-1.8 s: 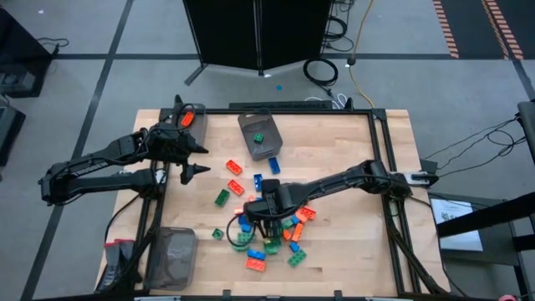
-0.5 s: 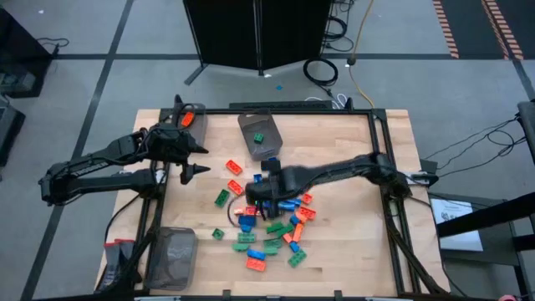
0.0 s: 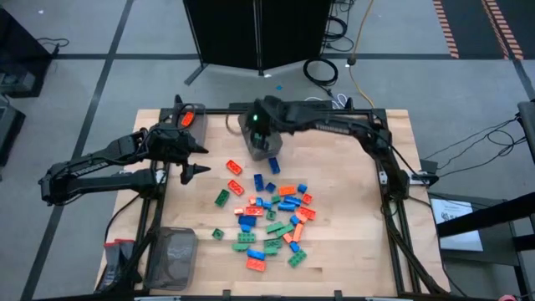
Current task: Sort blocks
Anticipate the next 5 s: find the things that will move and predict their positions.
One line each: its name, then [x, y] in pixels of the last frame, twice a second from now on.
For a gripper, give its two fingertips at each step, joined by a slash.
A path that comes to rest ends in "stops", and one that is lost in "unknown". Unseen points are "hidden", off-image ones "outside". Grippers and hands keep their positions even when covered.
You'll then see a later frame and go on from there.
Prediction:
robot's right gripper: [257, 125]/[258, 123] [259, 123]/[261, 119] [254, 139]/[256, 129] [253, 165]/[253, 160] [252, 150]/[252, 149] [261, 162]/[261, 160] [291, 214]/[291, 212] [294, 255]/[293, 251] [291, 272]/[286, 256] [295, 271]/[290, 256] [298, 264]/[296, 256]

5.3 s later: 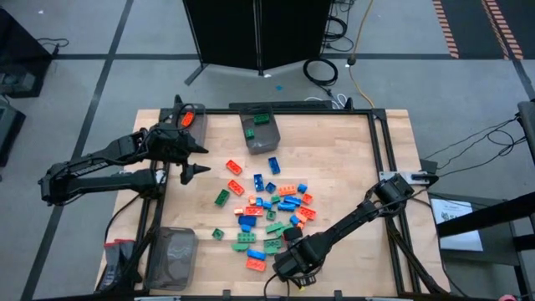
long blue block: [287, 207] [287, 207] [287, 207] [287, 207] [287, 207] [287, 207] [287, 207] hidden hidden [227, 213] [214, 221]
robot's right gripper: [295, 260]/[293, 253] [265, 192]/[264, 185] [262, 106]/[264, 99] [256, 122]/[258, 114] [255, 130]/[256, 117] [275, 188]/[274, 175] [288, 207]/[288, 196] [282, 214]/[282, 203] [282, 206]/[282, 203] [251, 199]/[251, 195] [205, 228]/[204, 224]

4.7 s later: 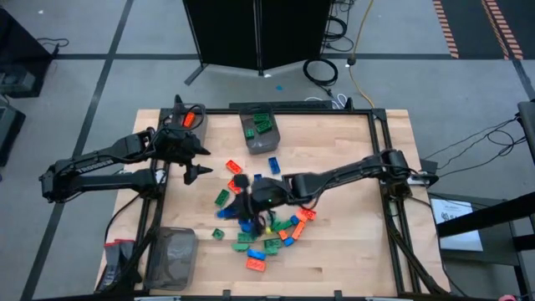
long blue block: [227, 213] [206, 226] [186, 238] [188, 241] hidden hidden hidden hidden hidden hidden hidden
small green block: [217, 234] [217, 234] [217, 234] hidden hidden hidden [212, 243] [211, 247] stops
robot's right gripper: [224, 216]/[223, 211] [193, 236]/[191, 232] [185, 240]/[183, 236] [187, 244]/[185, 240] [188, 245]/[186, 241] [186, 242]/[182, 235] [185, 237]/[180, 227] [219, 228]/[217, 220] [224, 212]/[225, 202] [231, 206]/[235, 198] [227, 206]/[232, 198]

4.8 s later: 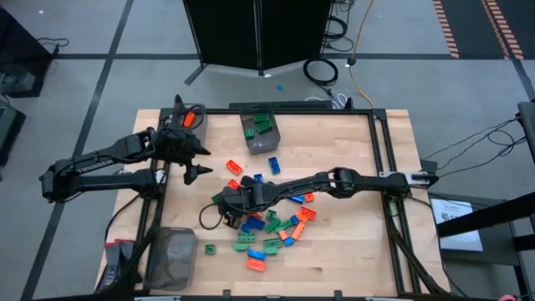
long blue block: hidden hidden hidden hidden hidden hidden [205, 199] [234, 185] [303, 163] [318, 160] [284, 170]
robot's left gripper: [210, 154]/[212, 170] [210, 154]/[212, 170] [210, 154]/[212, 170] [210, 154]/[212, 170] [211, 153]/[211, 170] [195, 154]/[189, 174] [184, 155]/[175, 178] [186, 158]/[176, 182] [188, 153]/[181, 177] [207, 154]/[200, 176] [232, 162]/[226, 184]
robot's right gripper: [231, 206]/[235, 198] [228, 208]/[233, 200] [236, 215]/[239, 209] [235, 211]/[236, 208] [198, 220]/[198, 215] [197, 215]/[197, 209] [199, 198]/[199, 192] [214, 193]/[213, 187] [313, 161]/[313, 154] [314, 162]/[316, 156] [271, 171]/[271, 165]

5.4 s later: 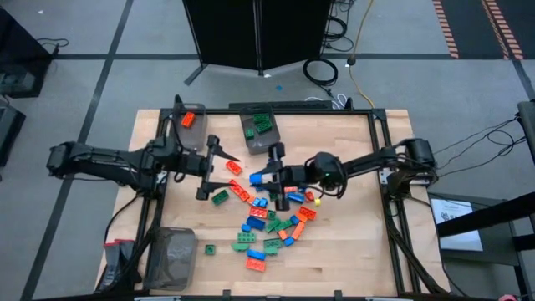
long blue block: [257, 179] [254, 176] [250, 174] [246, 171] [246, 170] [245, 168] [244, 166] [243, 163] [226, 187] [208, 211] [190, 232]
robot's left gripper: [240, 161]/[236, 184] [246, 160]/[242, 183] [245, 157]/[242, 181] [250, 157]/[249, 179] [250, 156]/[248, 179] [250, 158]/[248, 179] [249, 165]/[249, 170] [249, 164]/[249, 170] [245, 162]/[245, 167] [214, 203]/[213, 207] [180, 236]/[180, 240]
robot's right gripper: [250, 182]/[250, 176] [240, 179]/[240, 173] [240, 176]/[239, 170] [240, 175]/[239, 169] [239, 173]/[238, 167] [239, 171]/[239, 165] [239, 171]/[238, 165] [238, 173]/[238, 159] [246, 172]/[245, 154] [275, 171]/[273, 152] [274, 171]/[272, 154]

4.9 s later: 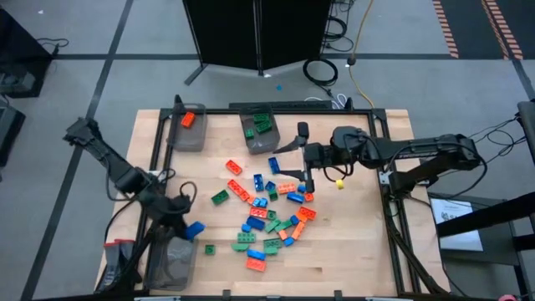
long blue block: [194, 230] [173, 240] [178, 262] stops
long blue block: [273, 166] [273, 166] [273, 166] hidden hidden hidden hidden hidden hidden hidden [234, 168]
robot's left gripper: [188, 234]/[187, 237] [165, 242]/[165, 247] [171, 240]/[171, 252] [193, 236]/[191, 249] [199, 231]/[195, 245] [199, 231]/[194, 246] [199, 231]/[194, 246] [200, 230]/[194, 245] [205, 222]/[201, 237] [213, 185]/[216, 201] [212, 190]/[214, 210]
robot's right gripper: [274, 171]/[272, 154] [275, 173]/[273, 156] [276, 182]/[275, 167] [272, 176]/[278, 166] [269, 166]/[277, 157] [271, 171]/[280, 161] [268, 167]/[277, 158] [269, 170]/[278, 162] [272, 170]/[276, 165] [252, 161]/[255, 156] [229, 186]/[231, 177]

